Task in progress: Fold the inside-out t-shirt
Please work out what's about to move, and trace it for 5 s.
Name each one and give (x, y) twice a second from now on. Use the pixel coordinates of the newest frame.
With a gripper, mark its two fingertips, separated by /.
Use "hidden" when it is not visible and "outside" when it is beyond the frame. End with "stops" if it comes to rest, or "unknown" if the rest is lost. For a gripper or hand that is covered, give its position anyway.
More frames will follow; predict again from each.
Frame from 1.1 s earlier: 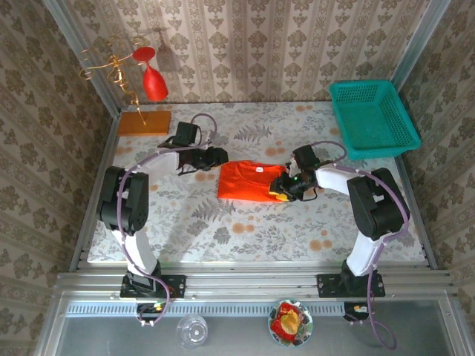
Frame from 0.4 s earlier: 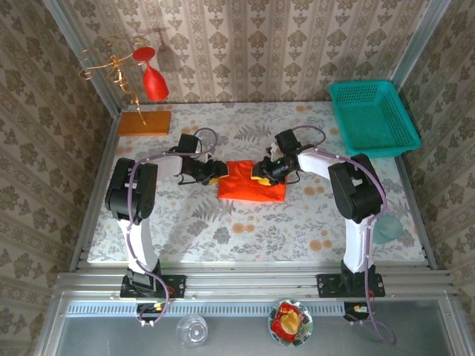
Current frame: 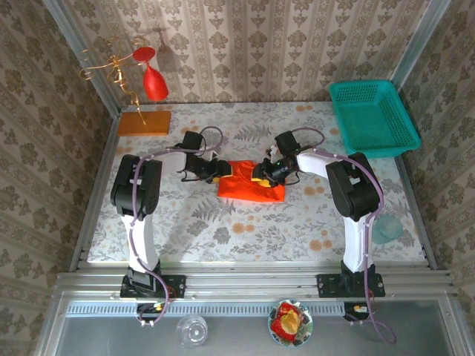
orange t-shirt: (251, 182) (251, 182) (233, 177) (199, 167) (164, 157) (142, 151) stops
robot's left gripper: (226, 179)/(233, 175) (231, 181)/(233, 180) (214, 178)/(215, 178) (167, 169)/(169, 168) (129, 155)/(130, 155) (117, 149)/(123, 150) (105, 139)/(118, 141) (105, 149)/(108, 149) (109, 156)/(112, 156) (94, 145)/(103, 144) (112, 162)/(138, 155)
robot's right gripper: (252, 179)/(259, 183) (252, 179)/(258, 183) (258, 170)/(265, 174) (267, 178)/(274, 182) (278, 182)/(285, 186) (282, 188)/(289, 192) (284, 187)/(291, 190) (284, 185)/(292, 189) (287, 184)/(295, 188) (298, 177)/(313, 181) (320, 174)/(346, 181)

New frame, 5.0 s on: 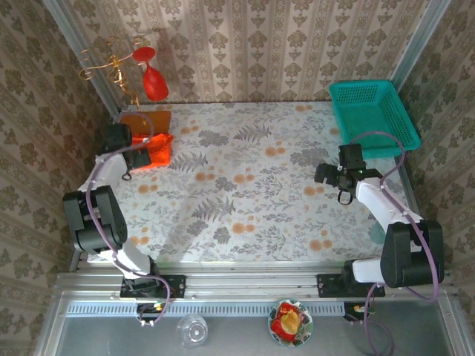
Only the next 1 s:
robot's left gripper: (115, 165)/(141, 159) (134, 177)/(159, 172) (148, 172)/(173, 173)
robot's right gripper: (322, 175)/(348, 182) (326, 165)/(352, 169) (322, 166)/(347, 168)

